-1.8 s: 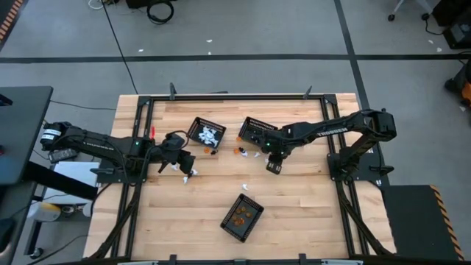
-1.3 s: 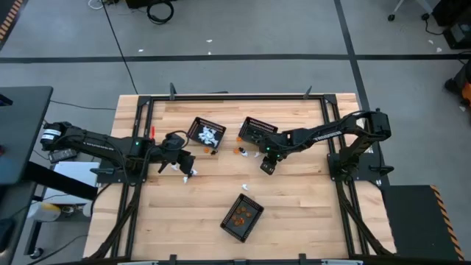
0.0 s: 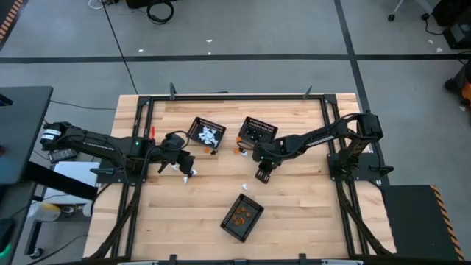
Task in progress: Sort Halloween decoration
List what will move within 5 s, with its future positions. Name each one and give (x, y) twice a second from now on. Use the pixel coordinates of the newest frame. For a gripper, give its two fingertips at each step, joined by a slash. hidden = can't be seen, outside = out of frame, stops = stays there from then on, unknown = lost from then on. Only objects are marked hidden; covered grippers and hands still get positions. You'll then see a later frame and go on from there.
robot's left gripper: (190, 154)/(195, 158) (190, 154)/(195, 158) (190, 154)/(195, 157) (191, 157)/(195, 160) (191, 157)/(195, 160) (191, 156)/(195, 160) (191, 160)/(195, 164) (193, 161)/(196, 166) (206, 160)/(206, 167) (204, 158)/(206, 162) (184, 154)/(189, 159)
robot's right gripper: (259, 170)/(260, 168) (247, 170)/(248, 169) (218, 145)/(220, 145) (206, 132)/(207, 131) (206, 134)/(208, 132) (208, 135)/(212, 130) (210, 127)/(214, 123) (222, 131)/(227, 124) (241, 159)/(245, 152) (249, 158)/(252, 152) (249, 149)/(252, 143)

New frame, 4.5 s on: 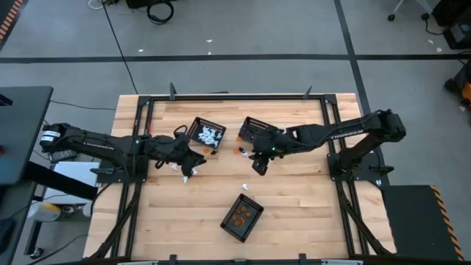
robot's left gripper: (204, 158)/(206, 162) (184, 154)/(189, 159) (187, 168)/(191, 174) (188, 172)/(193, 177) (170, 168)/(175, 172) (169, 164)/(176, 166) (170, 167)/(179, 170) (171, 167)/(176, 169) (174, 168)/(177, 169) (187, 169)/(189, 170) (199, 160)/(200, 160)
robot's right gripper: (249, 158)/(252, 152) (249, 149)/(252, 143) (247, 144)/(250, 138) (247, 145)/(249, 139) (241, 143)/(243, 138) stops

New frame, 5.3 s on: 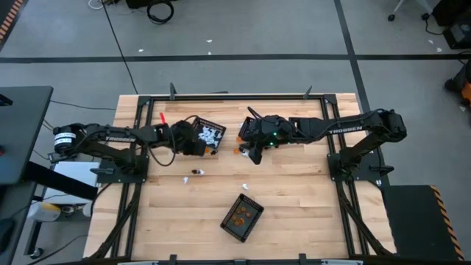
robot's left gripper: (203, 153)/(205, 153) (201, 160)/(202, 162) (205, 166)/(208, 175) (202, 169)/(203, 176) (201, 172)/(201, 175) (201, 173)/(202, 173) (202, 169)/(202, 169) (200, 167)/(201, 170) (198, 168)/(199, 174) (196, 169)/(196, 173) (195, 171)/(195, 173)

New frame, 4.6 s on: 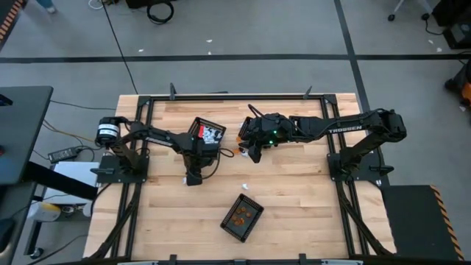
robot's left gripper: (195, 170)/(195, 173) (194, 171)/(195, 173) (194, 167)/(194, 169) (196, 166)/(196, 167) (195, 165)/(196, 167) (196, 165)/(197, 171) (193, 165)/(193, 170) (187, 162)/(190, 169) (176, 164)/(182, 169) (181, 176)/(186, 182) (183, 176)/(189, 181)

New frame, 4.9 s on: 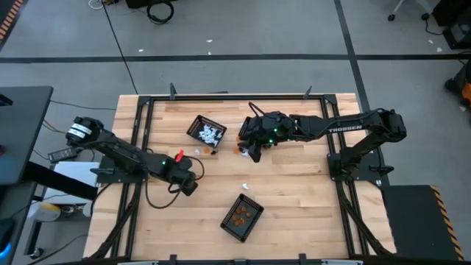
robot's left gripper: (182, 175)/(188, 181) (182, 177)/(188, 182) (185, 180)/(186, 181) (187, 179)/(188, 180) (196, 164)/(197, 165) (202, 134)/(203, 135) (202, 134)/(203, 135) (202, 133)/(204, 134) (204, 131)/(209, 134) (215, 122)/(219, 127) (198, 127)/(201, 133)
robot's right gripper: (238, 144)/(240, 139) (237, 144)/(239, 138) (237, 144)/(239, 138) (236, 143)/(238, 137) (236, 142)/(238, 137) (235, 142)/(237, 137) (234, 141)/(236, 135) (234, 139)/(236, 134) (234, 137)/(236, 131) stops

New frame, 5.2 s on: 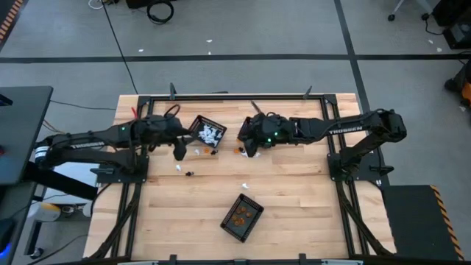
robot's right gripper: (238, 137)/(241, 133) (253, 168)/(254, 162) (256, 169)/(255, 160) (251, 161)/(249, 153) (257, 159)/(254, 152) (260, 161)/(257, 155) (259, 160)/(258, 159) (258, 160)/(258, 159) (255, 160)/(255, 159) (264, 161)/(259, 155) (268, 159)/(264, 154)

